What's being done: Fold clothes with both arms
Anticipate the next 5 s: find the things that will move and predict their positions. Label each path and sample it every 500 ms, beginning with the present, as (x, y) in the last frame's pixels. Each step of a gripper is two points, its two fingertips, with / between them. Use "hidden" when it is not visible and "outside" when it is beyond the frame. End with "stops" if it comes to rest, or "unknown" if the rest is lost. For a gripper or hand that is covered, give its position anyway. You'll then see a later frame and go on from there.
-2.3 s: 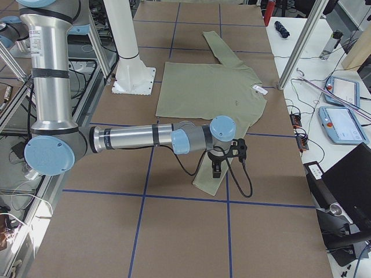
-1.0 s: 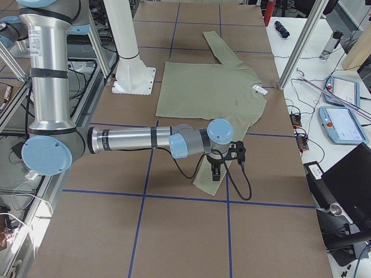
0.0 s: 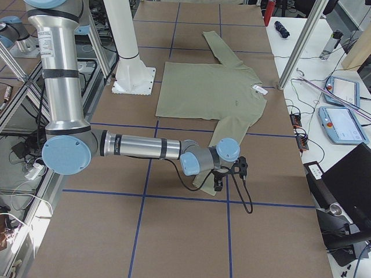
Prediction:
olive green long-sleeve shirt: (215, 97) (215, 97) (215, 97) (215, 97) (215, 97) (215, 97) (215, 96) (214, 93) (213, 89) stops
robot's right gripper: (216, 169)/(216, 187) (218, 177)/(216, 194) (216, 183)/(213, 197) (214, 186)/(212, 198) (213, 191)/(213, 192) (217, 179)/(217, 180) (220, 139)/(219, 139) (225, 86)/(225, 87) (221, 57)/(221, 57) (218, 52)/(218, 53) (221, 44)/(218, 52)

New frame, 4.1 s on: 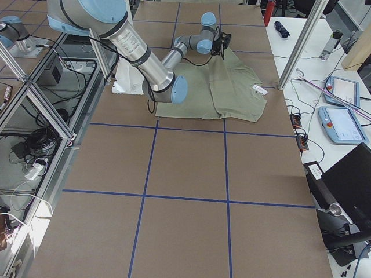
robot's left gripper: outside outside outside/(213, 4) (213, 17)/(212, 20) (214, 24)/(214, 28) (213, 28)/(213, 32) (213, 30)/(213, 34) (213, 31)/(212, 34) stops
robot's right gripper: (219, 54)/(219, 55) (219, 51)/(218, 52) (222, 41)/(218, 51) (226, 49)/(221, 61) (230, 67)/(224, 80) (230, 73)/(223, 86) stops

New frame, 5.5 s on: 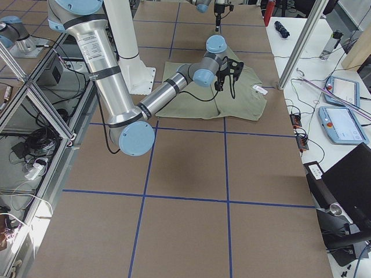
robot's left gripper: (216, 33)/(216, 33) (225, 43)/(225, 43) (228, 67)/(228, 67) (223, 89)/(223, 89) (222, 95)/(222, 95) (223, 97)/(224, 98) (220, 81)/(223, 82) (211, 59)/(212, 60) (205, 52)/(205, 53) stops
robot's right gripper: (228, 76)/(222, 90) (230, 94)/(225, 110) (230, 105)/(226, 121) (229, 111)/(225, 128) (228, 111)/(225, 128) (228, 111)/(224, 127) (224, 108)/(220, 123) (202, 98)/(196, 110) (174, 99)/(167, 110) (163, 105)/(156, 115) (162, 108)/(155, 117)

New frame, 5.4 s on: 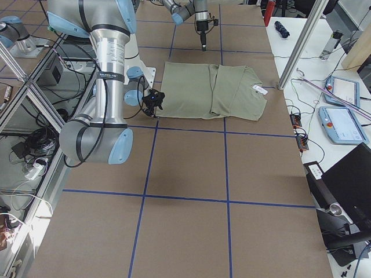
robot's left gripper: (203, 51)/(204, 52) (204, 51)/(204, 52) (203, 50)/(204, 52) (199, 53)/(202, 55) (184, 59)/(187, 62) (171, 59)/(174, 64) (169, 60)/(171, 65) (167, 61)/(168, 66) (166, 63)/(167, 66) (166, 63)/(166, 63) (161, 54)/(161, 54)
robot's right gripper: (161, 110)/(155, 118) (161, 111)/(156, 118) (159, 114)/(157, 117) (158, 114)/(157, 114) (158, 111)/(157, 112) (157, 112)/(157, 112) (157, 112)/(157, 112) (157, 112)/(157, 112) (157, 111)/(157, 112) (157, 110)/(157, 111) (150, 104)/(150, 104)

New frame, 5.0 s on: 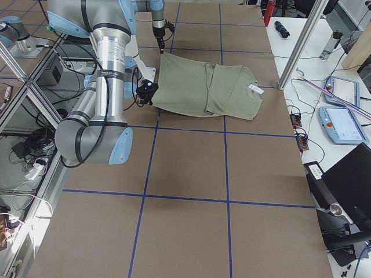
olive green long-sleeve shirt: (205, 88) (209, 89) (213, 91) (217, 91) (221, 91) (223, 91) stops
robot's left gripper: (162, 55)/(162, 55) (159, 50)/(159, 50) (183, 49)/(183, 49) (212, 48)/(212, 48) (231, 57)/(231, 57) (237, 62)/(237, 62) (237, 63)/(237, 63) (237, 61)/(239, 63) (235, 59)/(238, 61) (232, 57)/(235, 59) (232, 57)/(235, 59)
robot's right gripper: (152, 105)/(152, 105) (146, 98)/(146, 98) (169, 95)/(169, 95) (207, 100)/(206, 100) (231, 109)/(231, 109) (241, 116)/(241, 116) (245, 118)/(245, 118) (247, 117)/(246, 117) (239, 107)/(236, 115) (214, 103)/(207, 114) (204, 109)/(196, 117)

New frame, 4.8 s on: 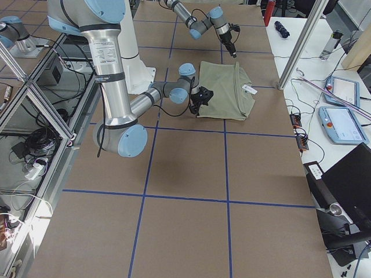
olive green long-sleeve shirt: (224, 92) (224, 92) (224, 92) (215, 94) (197, 99) (179, 104) (179, 104) (179, 104) (179, 104) (183, 102) (187, 100)
robot's left gripper: (232, 57)/(235, 59) (232, 57)/(235, 59) (232, 57)/(234, 58) (231, 55)/(234, 57) (221, 51)/(223, 52) (207, 51)/(210, 51) (196, 58)/(201, 59) (189, 67)/(193, 69) (190, 71)/(193, 73) (190, 72)/(193, 74) (195, 72)/(195, 73)
robot's right gripper: (207, 106)/(199, 115) (201, 112)/(195, 118) (199, 115)/(198, 115) (191, 110)/(191, 111) (158, 104)/(157, 105) (128, 97)/(125, 99) (140, 92)/(131, 101) (180, 89)/(171, 99) (195, 89)/(187, 100) stops

